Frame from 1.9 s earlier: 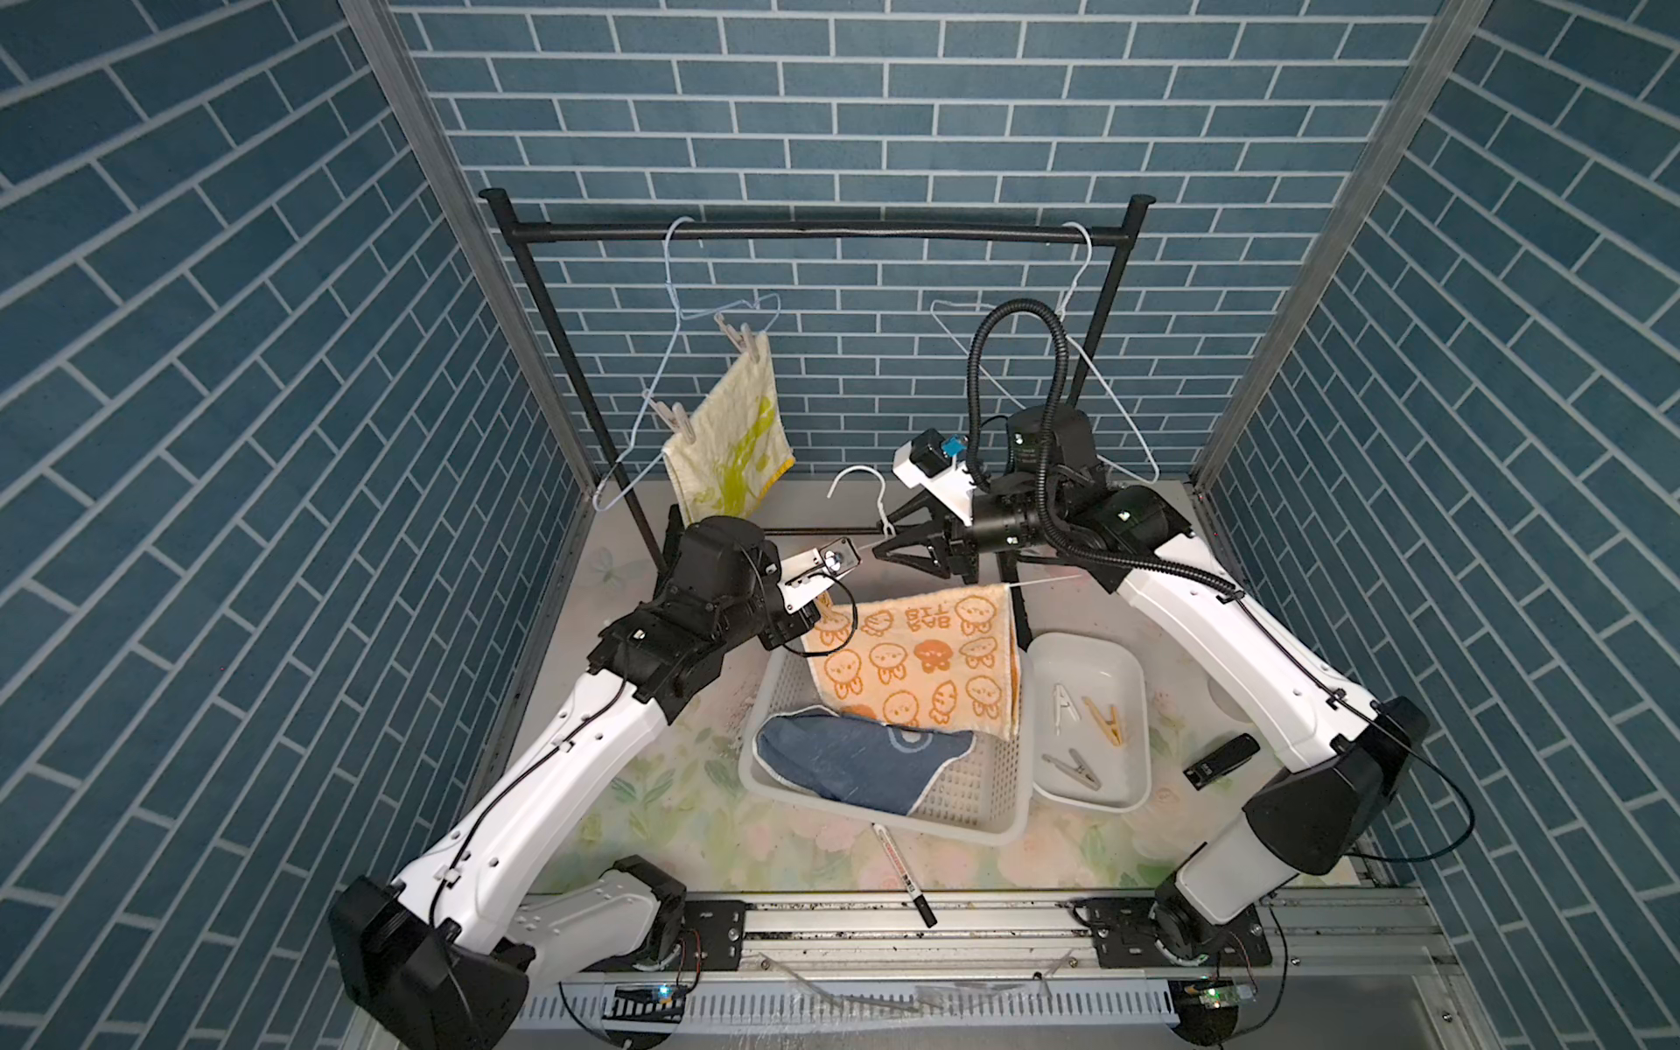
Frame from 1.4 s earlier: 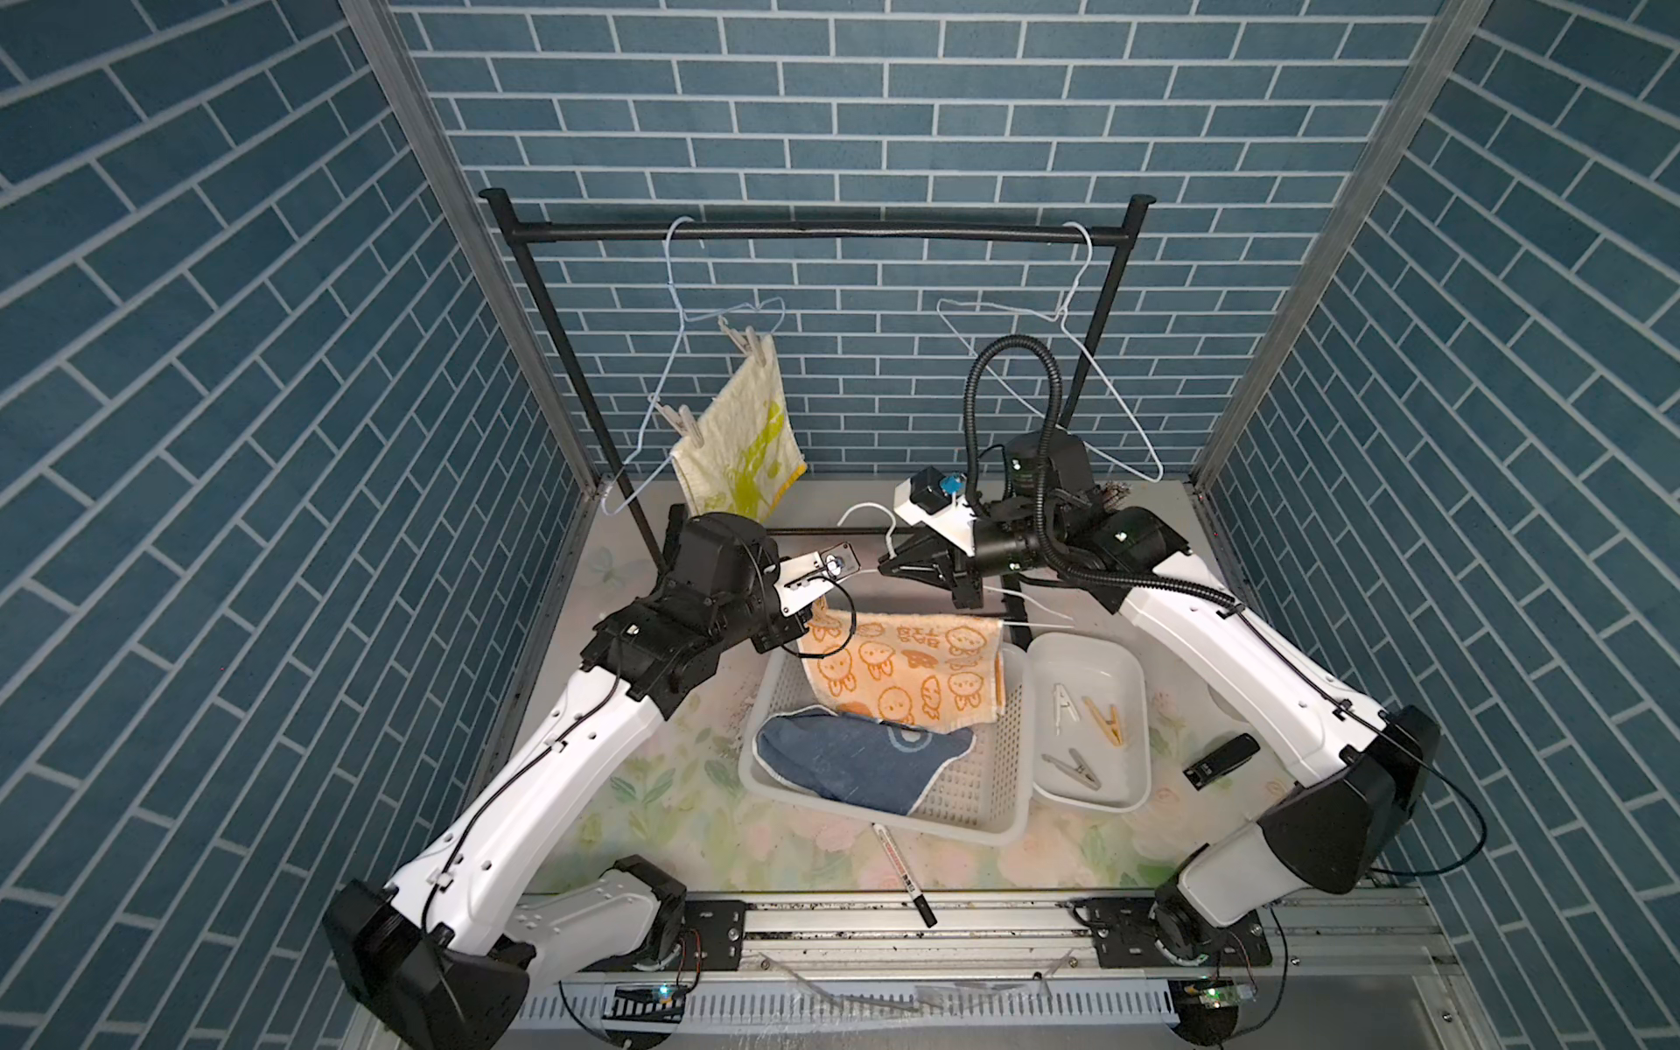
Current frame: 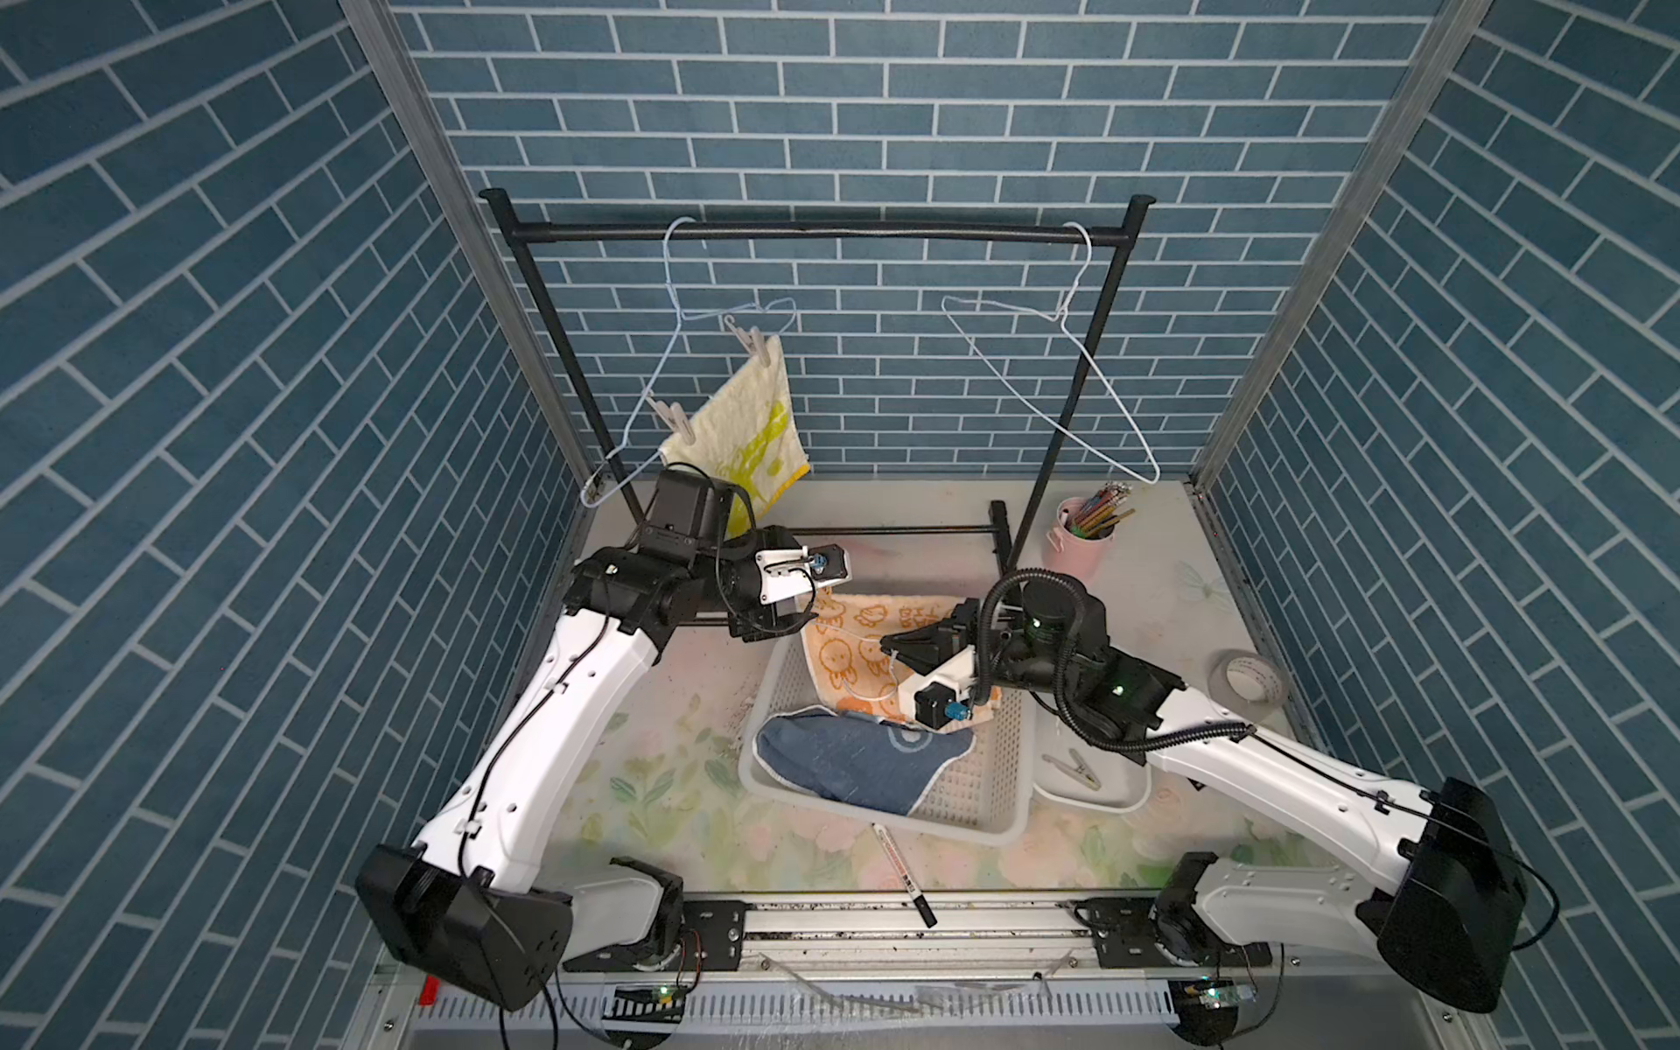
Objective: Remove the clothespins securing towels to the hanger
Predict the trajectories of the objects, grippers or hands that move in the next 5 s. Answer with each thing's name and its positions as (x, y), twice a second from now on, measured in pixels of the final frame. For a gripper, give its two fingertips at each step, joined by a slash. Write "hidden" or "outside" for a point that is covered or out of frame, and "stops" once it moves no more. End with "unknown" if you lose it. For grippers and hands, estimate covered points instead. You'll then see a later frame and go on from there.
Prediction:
white wire hanger: (908, 633) (903, 643) (903, 643) (903, 643) (903, 644) (902, 657) (899, 705) (907, 715) stops
robot's left gripper: (806, 557)/(813, 613) (821, 564)/(820, 615) (815, 580)/(812, 618) (817, 590)/(815, 614) (819, 596)/(818, 608) (813, 585)/(812, 599) (801, 591)/(807, 604) (813, 599)/(821, 610) (832, 613)/(839, 622) stops
robot's right gripper: (882, 645)/(882, 643) (879, 656)/(879, 654) (879, 657)/(878, 655) (879, 657)/(878, 655) (879, 656)/(879, 654) (879, 660)/(879, 658) (903, 738)/(895, 700) (979, 740)/(972, 691) (885, 663)/(893, 608) (843, 628)/(847, 604) (845, 615)/(847, 603)

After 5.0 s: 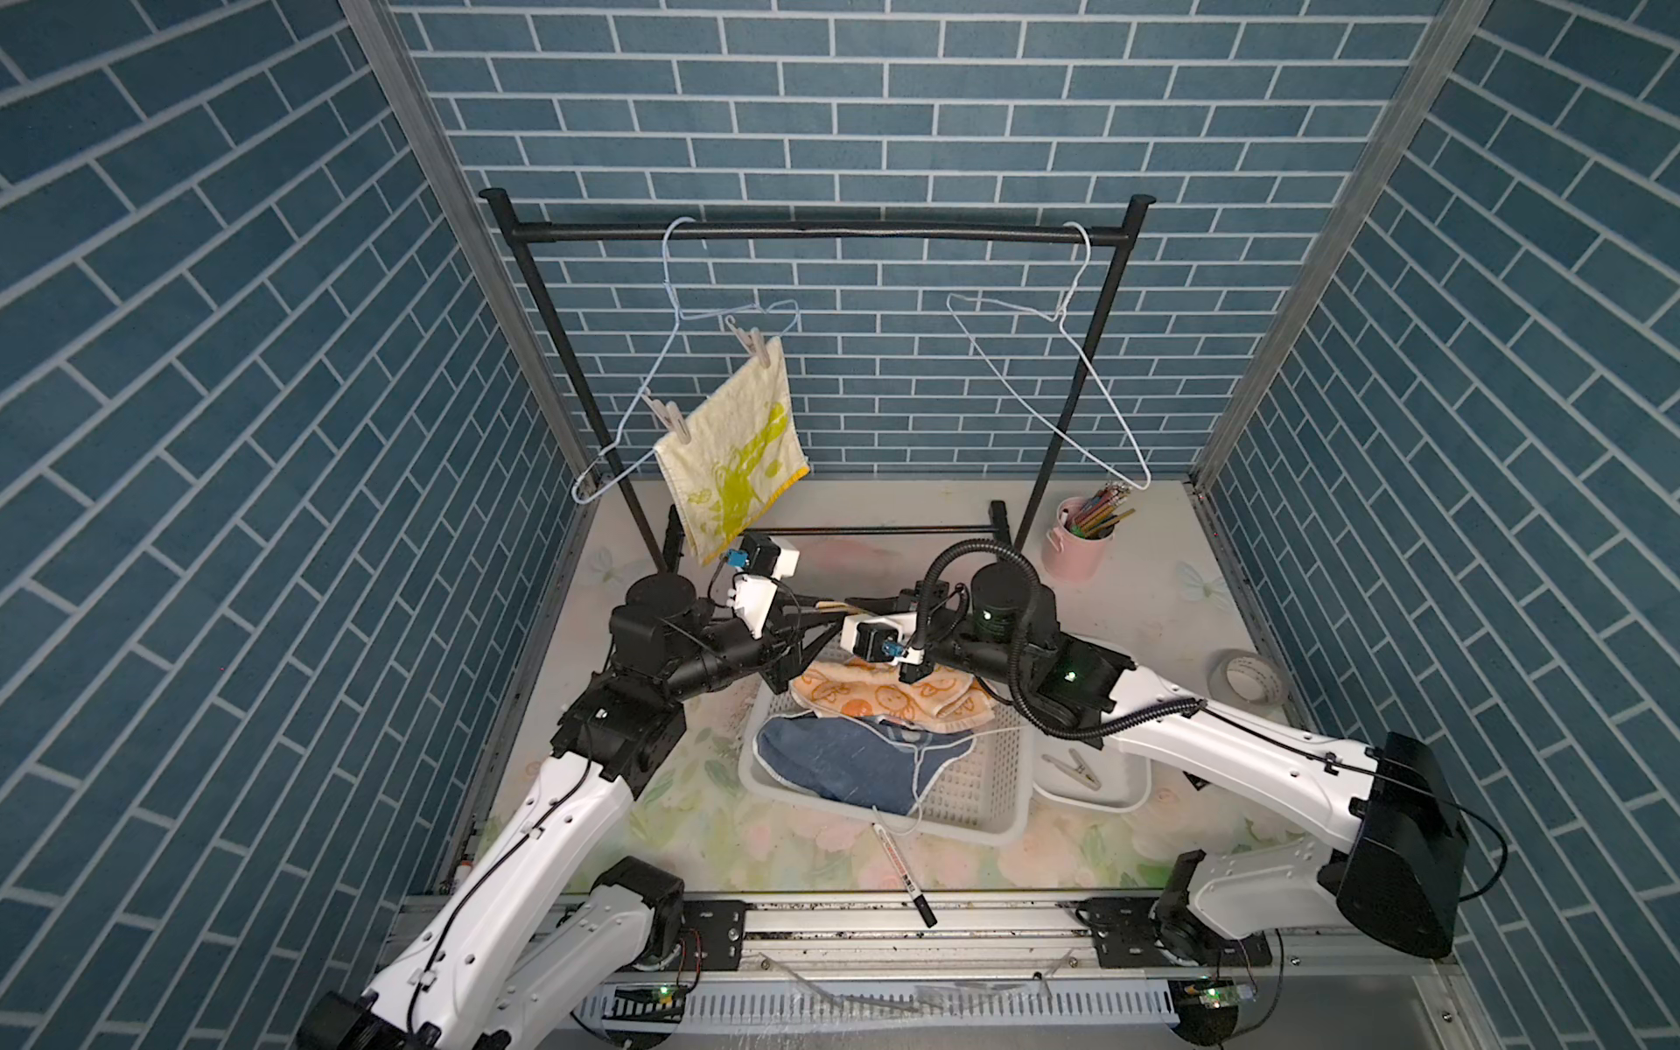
orange patterned towel: (890, 690) (890, 690) (890, 690) (890, 690) (890, 690) (890, 690) (890, 690) (892, 696) (879, 677) (906, 659) (906, 661)
white wire hanger: (911, 719) (911, 719) (911, 719) (911, 719) (911, 719) (911, 719) (911, 719) (911, 727) (919, 677) (945, 643) (948, 643)
orange clothespin: (837, 606) (909, 611) (1042, 687) (1087, 720) (1078, 722) (1076, 722) (1076, 722) (1076, 722) hidden (1076, 722) (1076, 722)
robot's left gripper: (834, 604)/(846, 617) (788, 580)/(832, 619) (691, 609)/(755, 620) (680, 622)/(745, 629) (680, 622)/(744, 629) (677, 623)/(741, 629) (674, 624)/(740, 630) (674, 625)/(739, 631) (676, 624)/(741, 632) (755, 628)/(795, 634) (825, 603)/(849, 607)
robot's right gripper: (845, 615)/(847, 603) (931, 618)/(937, 608) (1094, 675)/(1105, 674) (1101, 720)/(1129, 721) (1086, 671)/(1138, 666) (981, 729)/(996, 669) (932, 785)/(920, 735) (901, 745)/(901, 744) (902, 675)/(903, 673) (943, 619)/(944, 617) (948, 619)/(949, 617)

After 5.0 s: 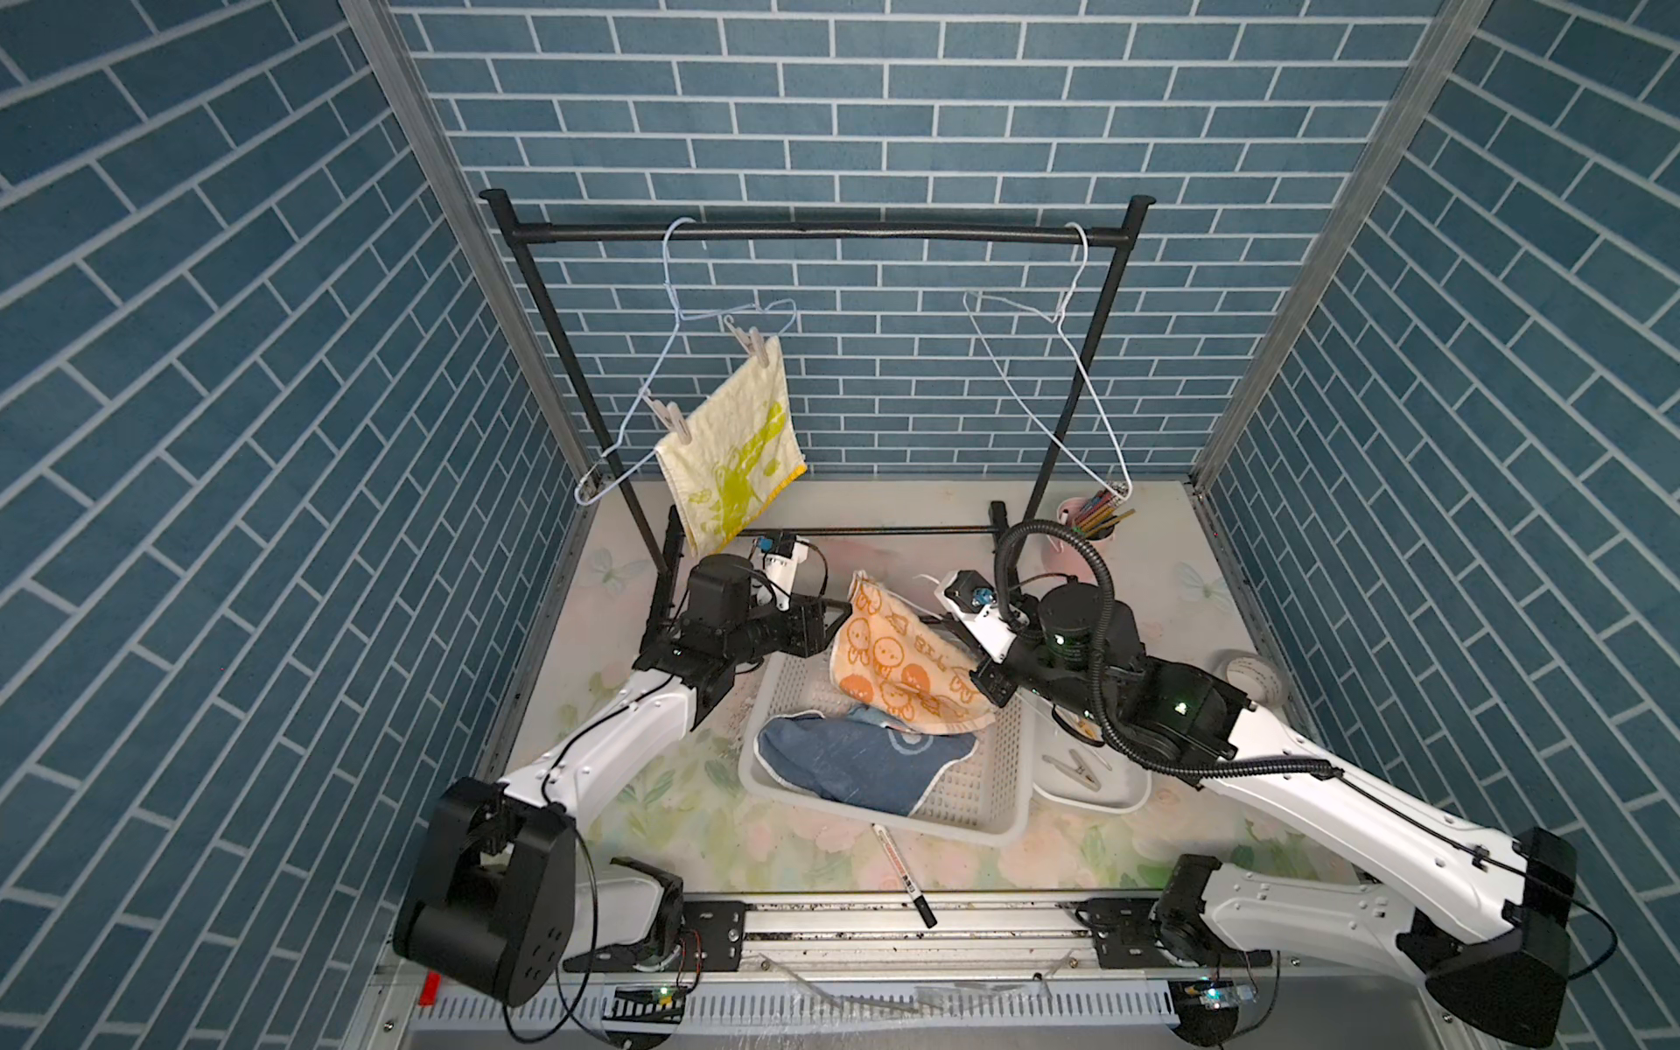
orange patterned towel: (906, 661) (906, 661) (906, 661) (899, 652) (853, 596) (823, 578) (883, 639) (886, 670) (890, 702) (892, 727) (892, 727)
white wire hanger: (948, 643) (950, 643) (952, 643) (958, 642) (972, 634) (990, 627) (1013, 617) (1012, 620) (1011, 623) (1005, 630) (975, 658)
robot's left gripper: (825, 603)/(849, 607) (840, 598)/(861, 605) (858, 604)/(858, 604) (855, 586)/(856, 586) (834, 498)/(835, 499) (820, 445)/(821, 446) (921, 582)/(922, 584) (900, 628)/(901, 629) (806, 614)/(839, 629) (811, 575)/(848, 615) (882, 564)/(902, 614)
robot's right gripper: (948, 619)/(949, 617) (947, 619)/(949, 617) (946, 619)/(947, 617) (959, 617)/(960, 615) (972, 605)/(973, 603) (995, 604)/(997, 602) (1024, 591)/(1026, 590) (1030, 588)/(1032, 587) (1026, 595)/(1028, 594) (986, 590)/(988, 588) (944, 600)/(945, 598)

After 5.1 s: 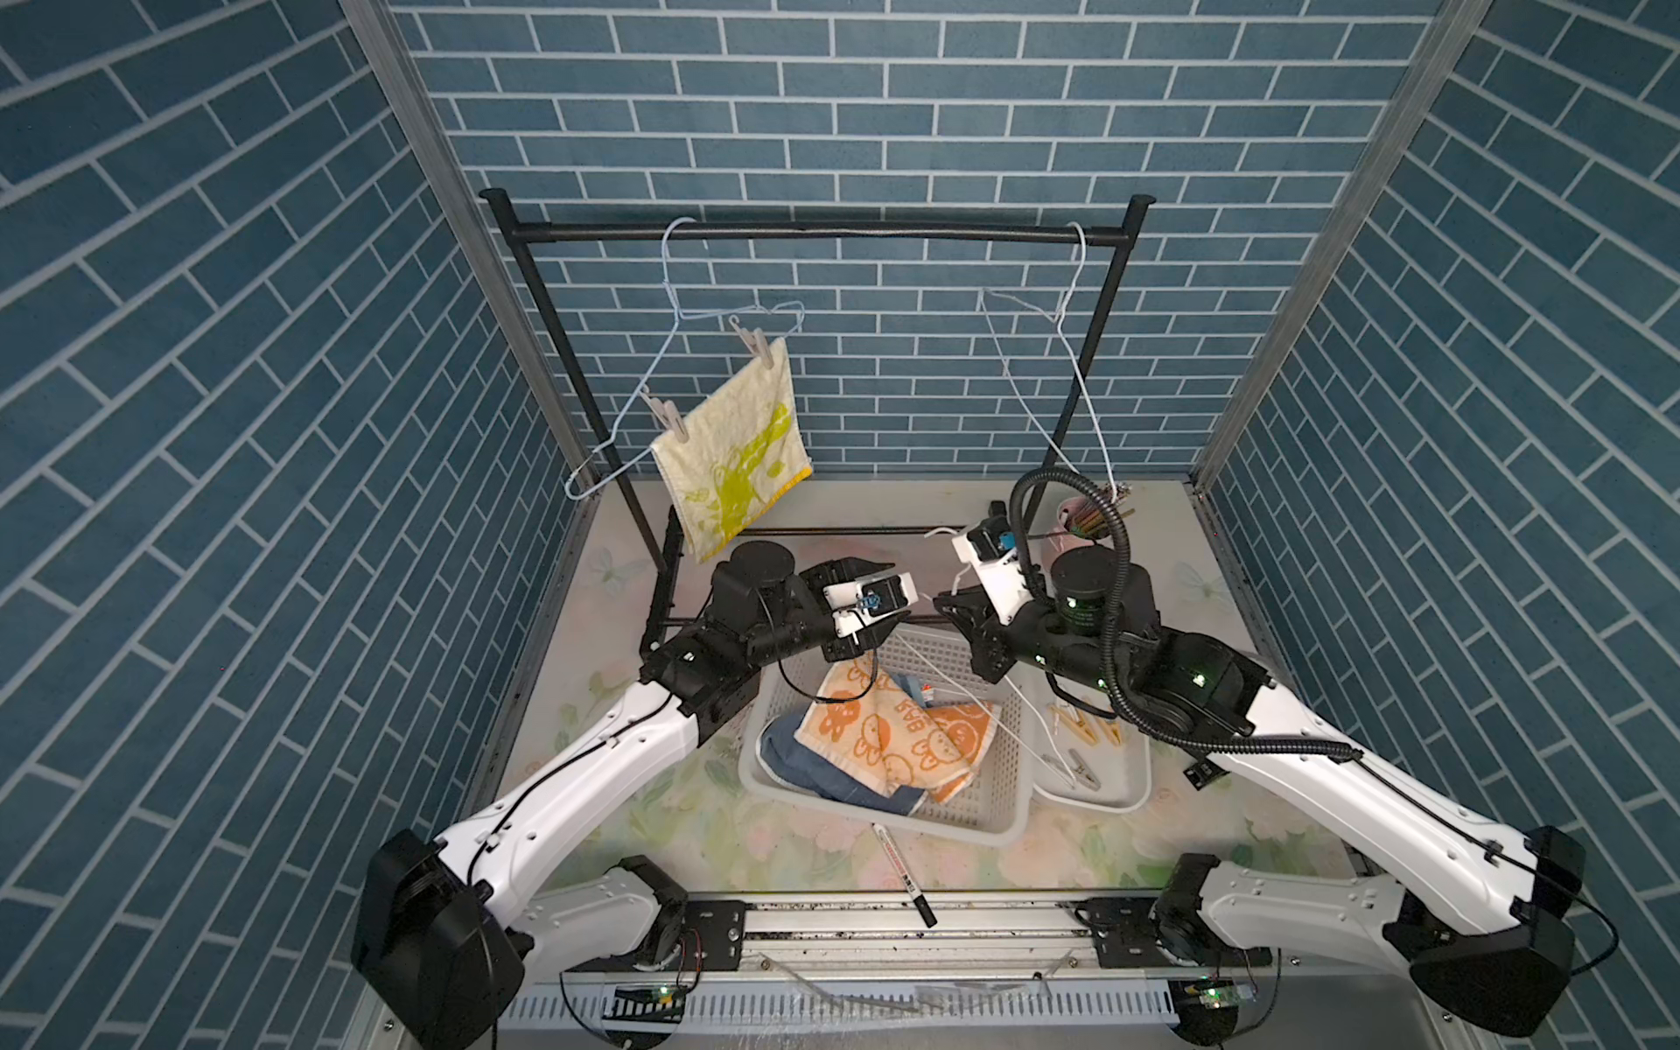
white wire hanger: (969, 664) (962, 653) (955, 640) (955, 612) (953, 483) (953, 354) (944, 343) (957, 355) stops
robot's left gripper: (893, 567)/(907, 610) (903, 587)/(903, 590) (890, 577)/(890, 580) (887, 567)/(891, 581) (803, 538)/(850, 598) (723, 593)/(787, 639) (725, 596)/(788, 642) (706, 571)/(778, 615) (669, 472)/(757, 503) (602, 334)/(695, 354) (641, 362)/(697, 372)
robot's right gripper: (938, 599)/(940, 598) (929, 596)/(932, 593) (964, 656)/(996, 628) (999, 660)/(1000, 659) (989, 550)/(990, 549) (969, 400)/(970, 400) (953, 384)/(954, 384) (965, 412)/(994, 407) (1040, 438)/(1102, 425) (1051, 541)/(1110, 524) (1047, 555)/(1105, 538)

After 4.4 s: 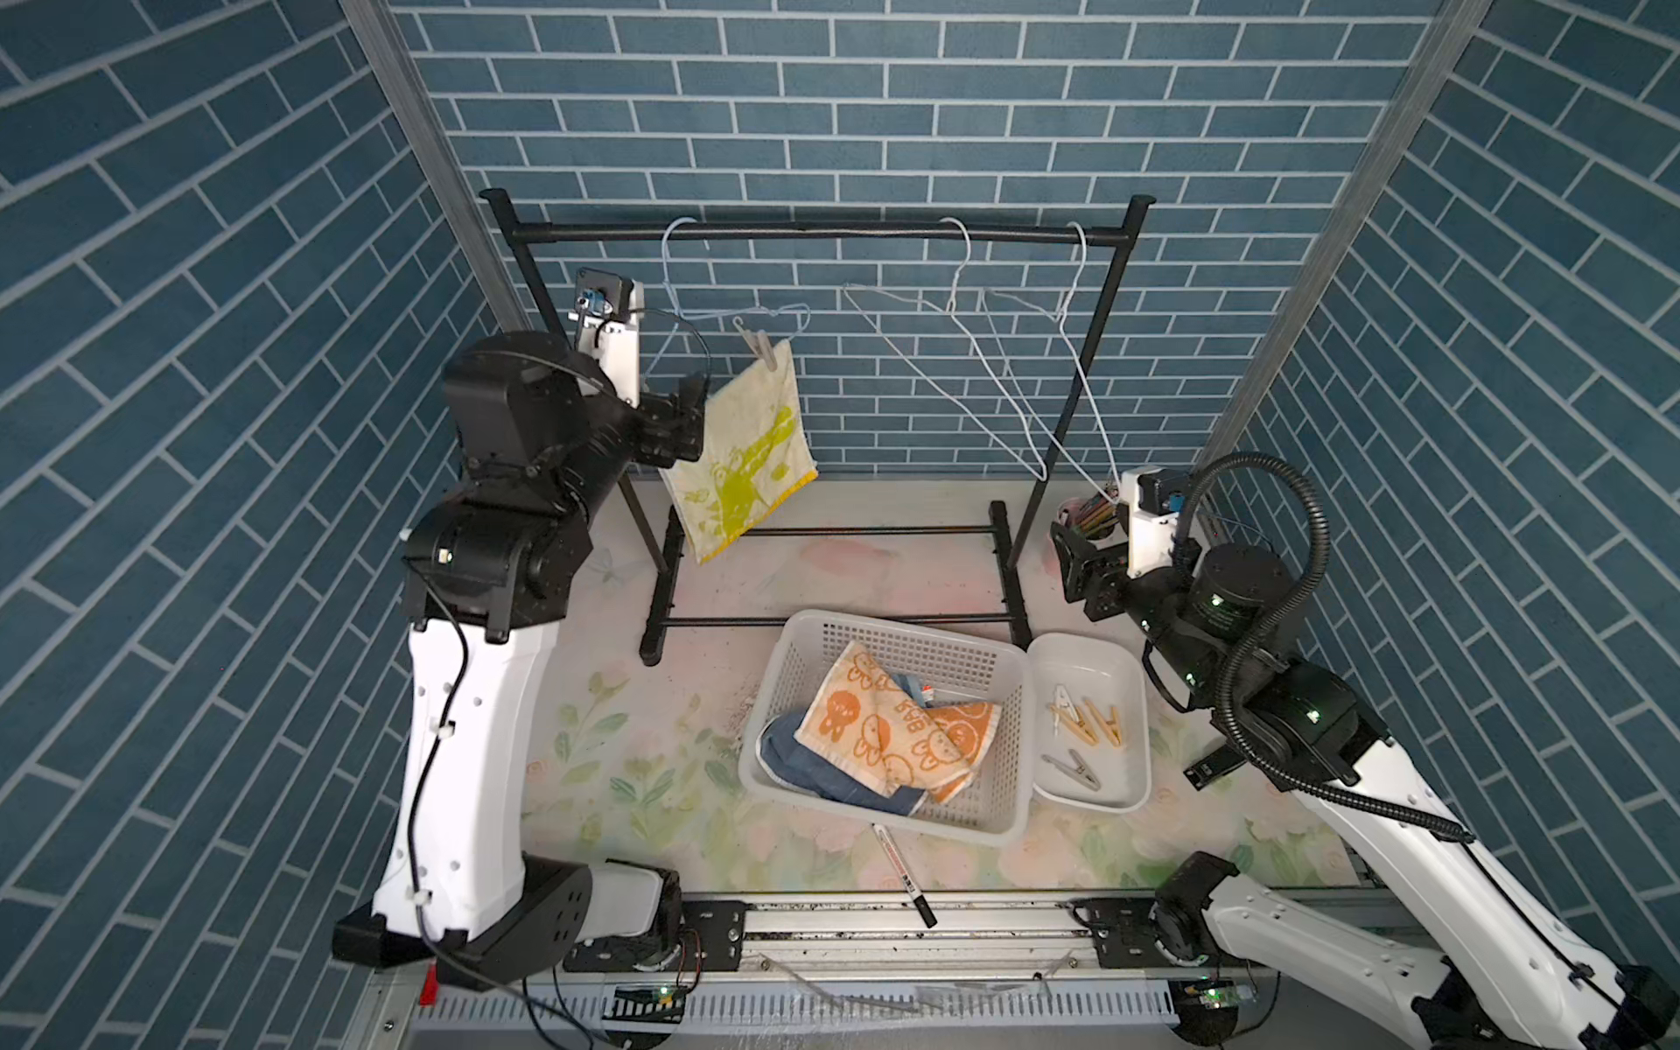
yellow-green patterned towel: (738, 454) (739, 453) (740, 452) (744, 467) (751, 492) (767, 529) (822, 616) (865, 688) (856, 705) (848, 722) (845, 722)
light blue wire hanger: (682, 360) (690, 362) (698, 364) (700, 389) (699, 430) (712, 480) (780, 571) (833, 644) (825, 646) stops
pale clothespin: (669, 420) (684, 422) (698, 424) (703, 451) (702, 493) (713, 544) (775, 625) (824, 690) hidden hidden hidden
grey clothespin: (759, 344) (759, 342) (759, 339) (761, 353) (764, 377) (778, 415) (834, 508) (879, 583) hidden hidden hidden
robot's left gripper: (603, 357)/(698, 377) (628, 351)/(699, 365) (676, 374)/(689, 376) (694, 354)/(696, 354) (685, 396)/(688, 397) (695, 497)/(698, 497) (789, 603)/(791, 604) (837, 621)/(839, 621) (849, 609)/(851, 607) (836, 607)/(838, 605) (832, 610)/(834, 608)
robot's right gripper: (1057, 524)/(1117, 507) (1047, 555)/(1105, 538) (1045, 556)/(1103, 540) (1043, 556)/(1100, 540) (1042, 560)/(1100, 544) (1044, 560)/(1099, 545) (1043, 564)/(1094, 551) (1012, 594)/(1053, 582) (938, 654)/(964, 643) (899, 705)/(927, 678) (881, 725)/(905, 695)

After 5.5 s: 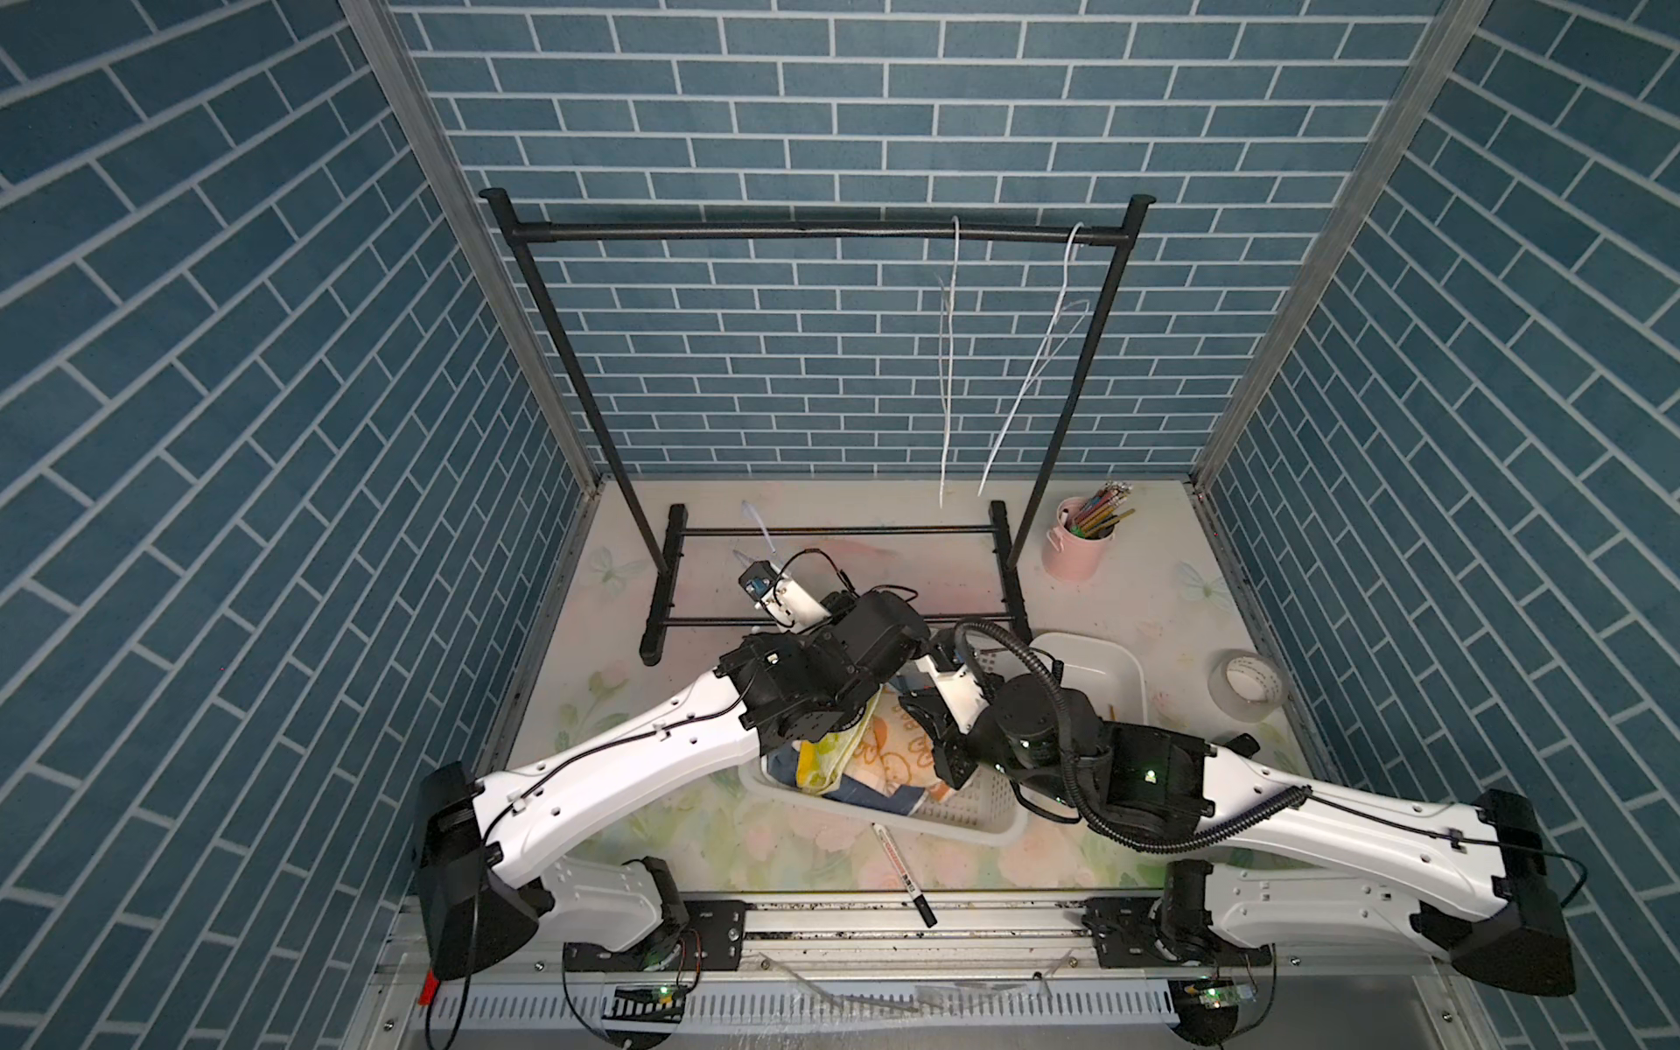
yellow-green patterned towel: (843, 722) (843, 714) (866, 675) (866, 680) (864, 685) (861, 688) stops
light blue wire hanger: (809, 651) (822, 625) (866, 564) (877, 570) (872, 577) (866, 580) (872, 600) stops
pale clothespin: hidden hidden (795, 575) (795, 588) (793, 598) (793, 604) (798, 622) stops
grey clothespin: hidden (869, 646) (908, 609) (911, 619) (906, 625) (900, 627) (909, 645) stops
robot's left gripper: (827, 610)/(839, 599) (800, 597)/(842, 587) (729, 580)/(789, 599) (755, 536)/(797, 571) (805, 526)/(825, 563) (826, 547)/(830, 557) (821, 578)/(821, 581) stops
robot's right gripper: (901, 701)/(902, 699) (937, 687)/(938, 686) (988, 652)/(989, 651) (1000, 653)/(1001, 652) (997, 653)/(997, 653) (992, 652)/(993, 651) (1011, 644)/(1031, 628) (1003, 681)/(1024, 637) (937, 703)/(953, 651) (908, 665)/(936, 618) (896, 679)/(920, 630)

